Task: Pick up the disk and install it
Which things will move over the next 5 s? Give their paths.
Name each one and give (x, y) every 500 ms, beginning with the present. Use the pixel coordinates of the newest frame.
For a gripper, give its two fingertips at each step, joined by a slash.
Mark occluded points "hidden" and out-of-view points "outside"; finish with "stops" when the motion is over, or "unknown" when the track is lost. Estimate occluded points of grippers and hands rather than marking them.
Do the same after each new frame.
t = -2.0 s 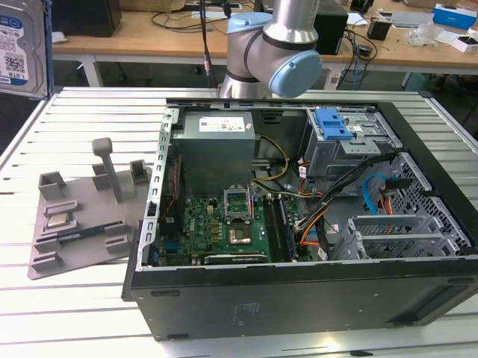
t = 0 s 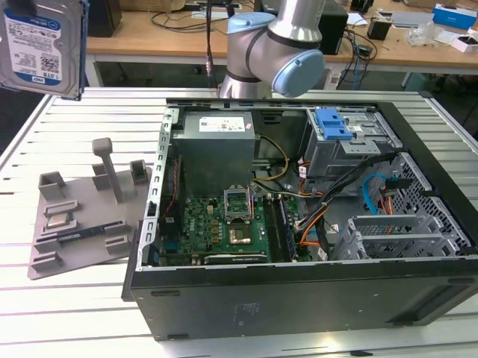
hard disk in blue caddy: (41, 45) (61, 45) (81, 45) (100, 45) (119, 45) (135, 45) (149, 45) (162, 45) (173, 45) (190, 45) (205, 46)
gripper: (30, 8)/(25, 17) (53, 9)/(49, 18) (71, 9)/(68, 18) (96, 10)/(94, 19) (117, 11)/(116, 19) (133, 11)/(132, 20) (148, 11)/(148, 20) (161, 12)/(162, 20) (175, 12)/(176, 21) (190, 13)/(192, 21) (205, 13)/(207, 22)

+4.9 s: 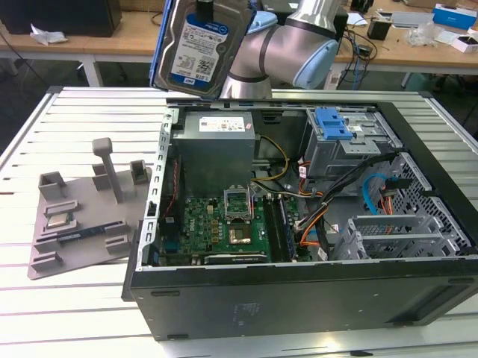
hard disk in blue caddy: (202, 46) (219, 46) (235, 47) (250, 47) (264, 48) (272, 48) (276, 48) (277, 50) (278, 52) (280, 56) (282, 59)
gripper: (202, 13)/(204, 22) (222, 14)/(225, 22) (238, 14)/(242, 23) (252, 15)/(256, 23) (271, 16)/(275, 24) (281, 16)/(286, 25) (281, 16)/(286, 25) (282, 18)/(287, 27) (283, 20)/(288, 29) (285, 24)/(290, 33) (286, 27)/(292, 36)

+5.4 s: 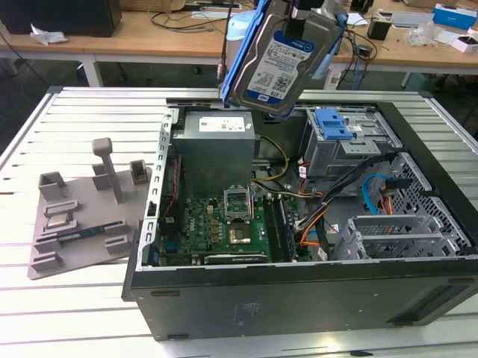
hard disk in blue caddy: (283, 61) (284, 65) (285, 69) (286, 72) (288, 75) (289, 78) (290, 80) (291, 82) (292, 87) (294, 91) (296, 95)
gripper: (287, 29)/(293, 39) (289, 32)/(294, 42) (290, 36)/(296, 46) (292, 39)/(298, 50) (293, 42)/(299, 53) (294, 45)/(301, 56) (296, 47)/(302, 59) (297, 50)/(303, 61) (299, 54)/(305, 66) (301, 58)/(307, 71) (302, 61)/(309, 74)

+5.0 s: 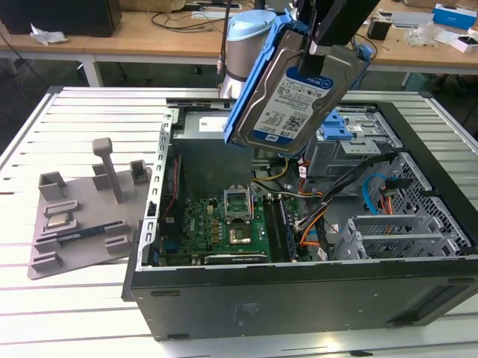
hard disk in blue caddy: (296, 95) (298, 99) (299, 104) (301, 109) (304, 116) (308, 125) (312, 134) (316, 143) (320, 153) (326, 153) (332, 153)
gripper: (302, 61)/(309, 74) (304, 65)/(311, 79) (306, 69)/(313, 83) (308, 74)/(316, 89) (311, 80)/(319, 96) (316, 92)/(325, 109) (321, 101)/(331, 120) (325, 110)/(335, 130) (328, 116)/(339, 136) (328, 116)/(339, 136) (338, 116)/(350, 136)

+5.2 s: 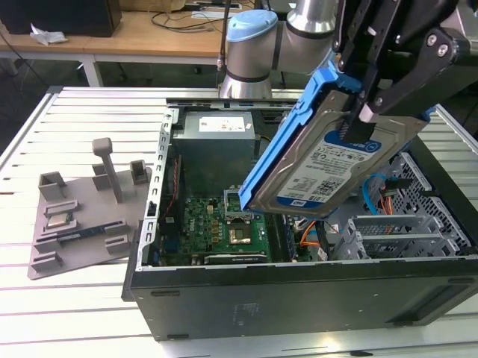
hard disk in blue caddy: (334, 153) (348, 153) (363, 152) (376, 152) (388, 152) (397, 153) (407, 153) (420, 153) (433, 154) (448, 154) (463, 154)
gripper: (342, 116)/(354, 136) (361, 116)/(374, 136) (376, 116)/(390, 136) (388, 116)/(403, 136) (399, 117)/(414, 136) (407, 117)/(423, 136) (417, 117)/(433, 137) (428, 117)/(445, 136) (444, 117)/(463, 136) (464, 117)/outside outside

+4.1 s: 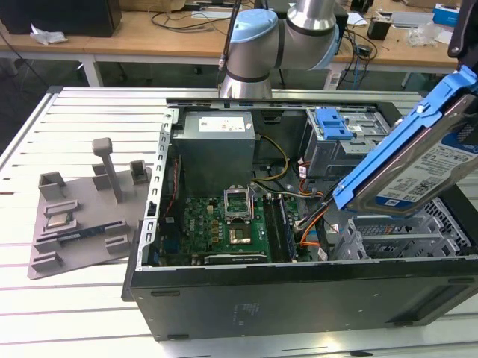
hard disk in blue caddy: (435, 154) (451, 154) (466, 154) (477, 154) (477, 154) (477, 155) (477, 157) (477, 163) (477, 168) stops
gripper: (448, 117)/(466, 136) (469, 117)/outside outside outside outside outside outside outside outside stops

